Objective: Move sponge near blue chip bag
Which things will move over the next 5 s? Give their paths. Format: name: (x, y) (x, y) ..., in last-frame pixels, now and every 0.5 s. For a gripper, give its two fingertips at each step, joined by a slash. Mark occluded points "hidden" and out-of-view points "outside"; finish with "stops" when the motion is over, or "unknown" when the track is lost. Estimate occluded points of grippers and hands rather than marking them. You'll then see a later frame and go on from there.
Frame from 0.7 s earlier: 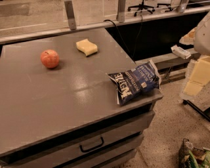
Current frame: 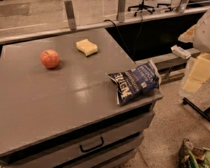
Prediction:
yellow sponge: (87, 47) (87, 47) (87, 47) (87, 47) (87, 47) (87, 47) (87, 47) (86, 48) (83, 49) (88, 48) (94, 49)
robot gripper with yellow fingers: (183, 95)/(178, 39) (169, 75)/(167, 27) (152, 60)/(154, 20) (127, 59)/(132, 22) (106, 59)/(114, 26) (94, 60)/(103, 31) (87, 61)/(96, 37) (84, 59)/(91, 42) (84, 55)/(88, 47) (90, 53)/(92, 46) (100, 55)/(99, 46)

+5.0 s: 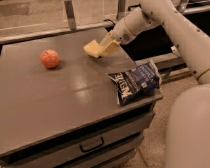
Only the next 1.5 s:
yellow sponge: (94, 49) (102, 57) (107, 61) (110, 64)
robot gripper with yellow fingers: (100, 55)/(99, 46) (110, 63)/(108, 53) (115, 67)/(112, 56) (117, 70)/(114, 57)

